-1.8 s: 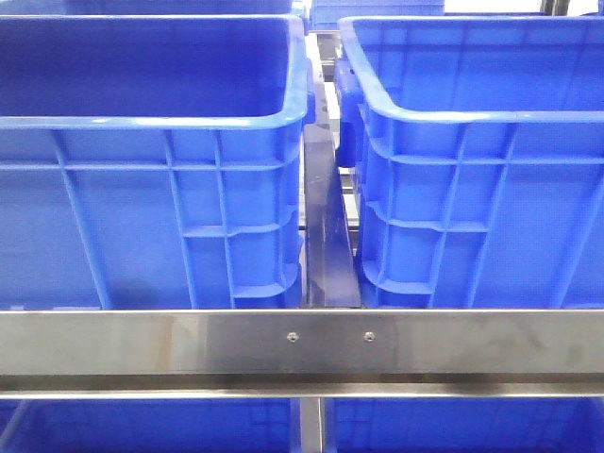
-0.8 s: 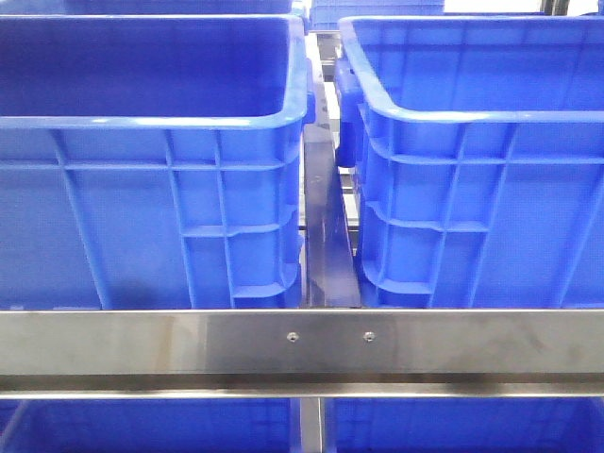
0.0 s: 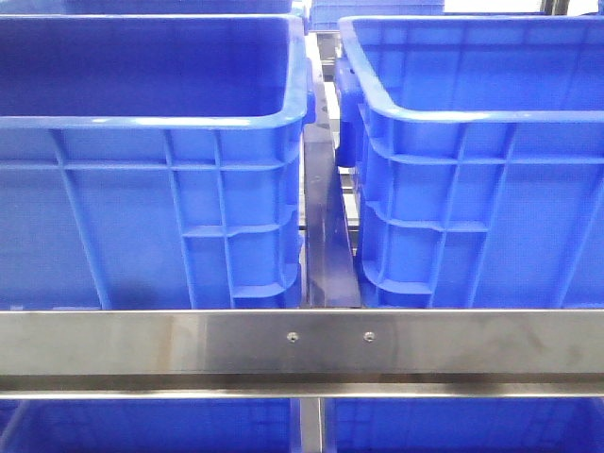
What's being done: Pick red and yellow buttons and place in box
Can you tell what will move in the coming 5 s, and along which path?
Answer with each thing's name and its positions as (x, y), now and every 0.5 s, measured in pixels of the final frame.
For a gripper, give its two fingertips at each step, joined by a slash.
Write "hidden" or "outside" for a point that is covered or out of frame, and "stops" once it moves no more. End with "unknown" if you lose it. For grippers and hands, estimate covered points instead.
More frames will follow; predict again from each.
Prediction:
left gripper: outside outside (55, 97)/(126, 93) (122, 141)/(182, 135) (136, 157)/(180, 151) (149, 174)/(177, 168) (149, 41)/(176, 35) outside outside outside outside

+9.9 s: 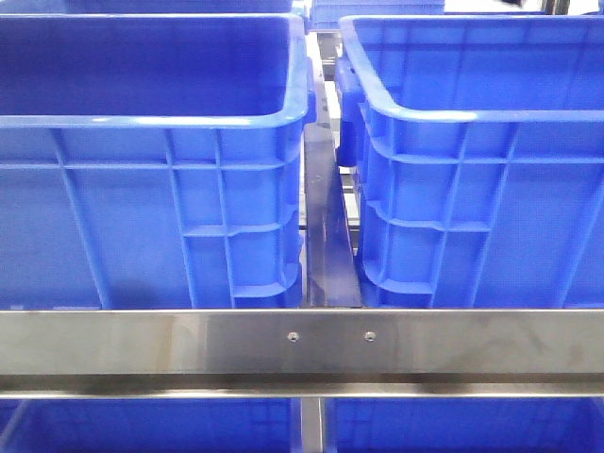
red push button: hidden (517, 91) hidden hidden hidden hidden hidden hidden (494, 125) stops
right gripper: outside (498, 93)/(531, 96) (489, 111)/(521, 115) (481, 127)/(514, 130) (474, 132)/(517, 134) (467, 136)/(520, 138) outside outside outside outside outside

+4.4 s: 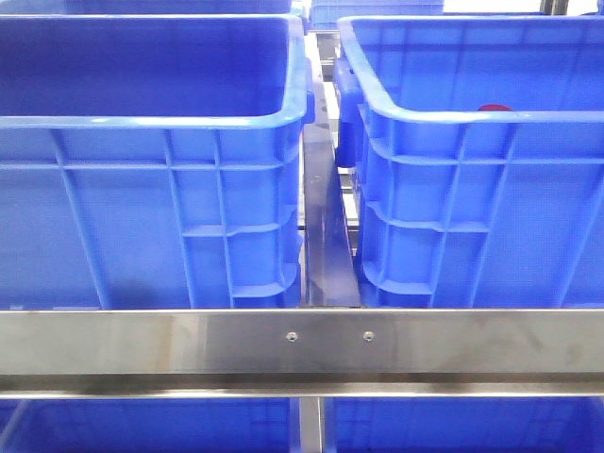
left gripper: outside outside outside outside outside outside (26, 163)/(75, 157) (39, 180)/(67, 174) (32, 157)/(59, 151) (12, 75)/(40, 64) outside

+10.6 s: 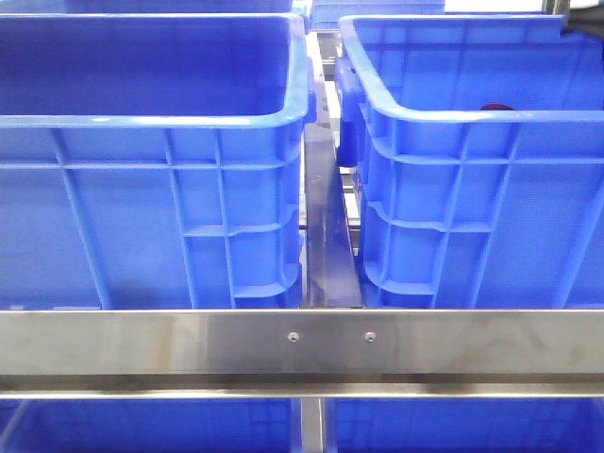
right gripper: (602, 72)/(602, 76) (586, 100)/(602, 103) (567, 127)/(599, 130) (567, 106)/(601, 110) (566, 85)/(602, 89) outside outside outside outside outside outside

